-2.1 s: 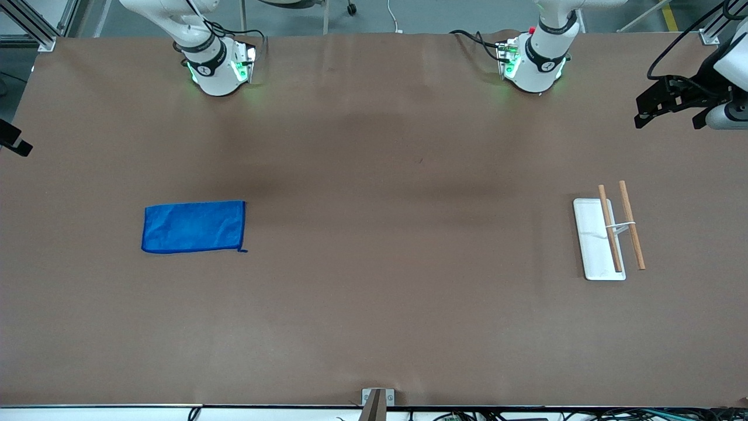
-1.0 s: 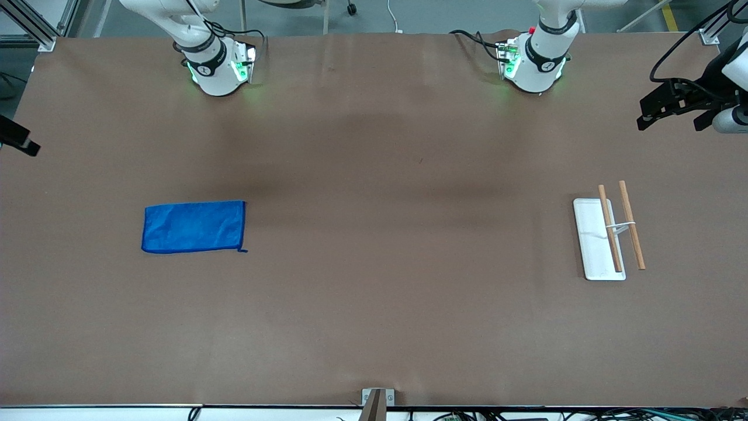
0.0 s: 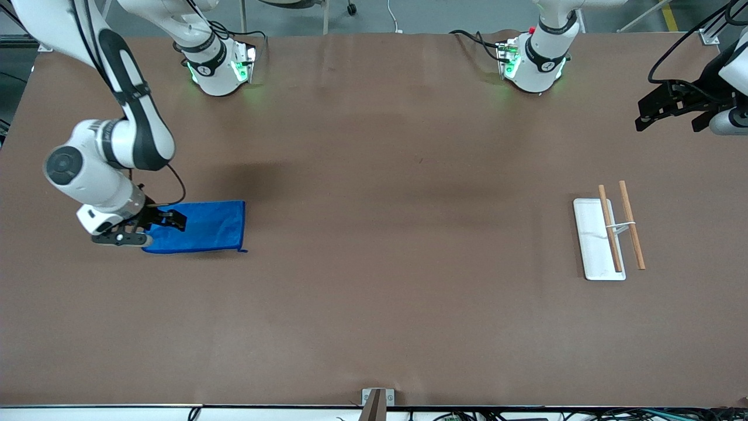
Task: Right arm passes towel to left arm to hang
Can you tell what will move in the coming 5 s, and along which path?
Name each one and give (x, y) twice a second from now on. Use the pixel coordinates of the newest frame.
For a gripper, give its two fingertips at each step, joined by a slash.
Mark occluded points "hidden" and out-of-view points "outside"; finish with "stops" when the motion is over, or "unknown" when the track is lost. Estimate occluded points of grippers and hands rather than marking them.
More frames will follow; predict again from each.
blue towel: (194, 227) (194, 227) (193, 227) (195, 228) (199, 230) (232, 223) (296, 208) (374, 165) (419, 138) (425, 137) (427, 135)
robot's left gripper: (639, 127)/(690, 127) (638, 127)/(689, 128) (637, 128)/(689, 128) (634, 129)/(685, 130) (629, 128)/(680, 130) (625, 126)/(674, 129) (634, 122)/(684, 124) (616, 119)/(664, 125) (573, 95)/(603, 114) (558, 96)/(559, 121) (530, 104)/(525, 125)
robot's right gripper: (149, 227)/(181, 228) (166, 230)/(195, 230) (177, 224)/(200, 223) (189, 225)/(191, 225) (182, 224)/(184, 223) (220, 214)/(222, 214) (294, 199)/(295, 199) (372, 156)/(373, 156) (418, 127)/(418, 127) stops

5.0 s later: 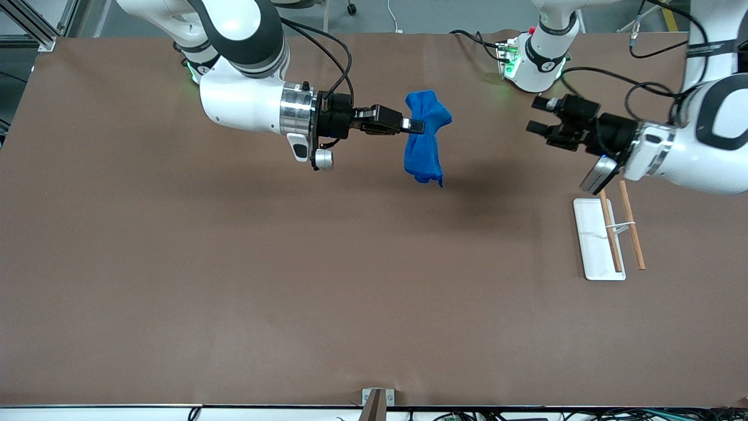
blue towel: (427, 136) (435, 128) (434, 127) (435, 127) (435, 129) (436, 135) (435, 156) (469, 179) (543, 199) (614, 213) (632, 219)
robot's left gripper: (534, 101)/(528, 123) (471, 121)/(470, 139) (459, 130)/(454, 149) (445, 128)/(439, 148) (440, 135)/(437, 147) (441, 143)/(441, 144) (446, 144)/(446, 144) (476, 156)/(476, 156) (563, 181)/(564, 182) (650, 195)/(651, 195) (688, 214)/(688, 214)
robot's right gripper: (423, 128)/(423, 127) (431, 118)/(432, 118) (432, 118)/(432, 118) (433, 118)/(433, 118) (433, 118)/(433, 117) (433, 118)/(433, 117) (429, 122)/(434, 118) (388, 163)/(401, 157) (301, 217)/(323, 212) (180, 246)/(208, 245) (76, 218)/(114, 219)

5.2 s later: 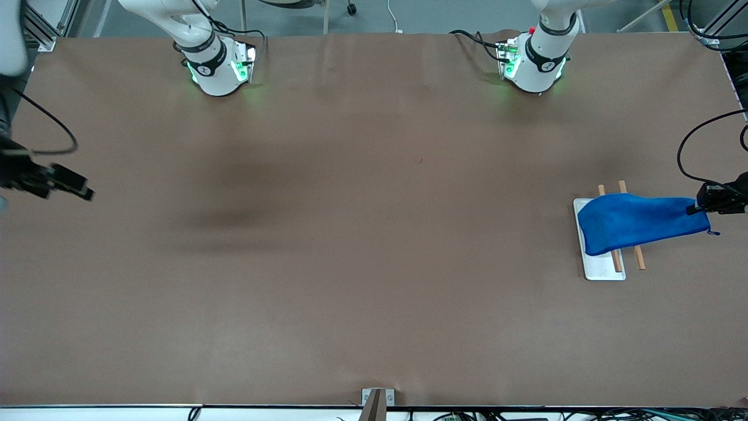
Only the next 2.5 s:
blue towel: (638, 221) (610, 223) stops
robot's left gripper: (689, 212)/(690, 213) (706, 201)/(729, 208) (697, 195)/(738, 203) (653, 157)/(700, 160) (665, 118)/(719, 123) (659, 121)/(712, 123)
robot's right gripper: (50, 195)/(90, 197) (1, 148)/(45, 157) outside/(23, 149) outside/(30, 143) stops

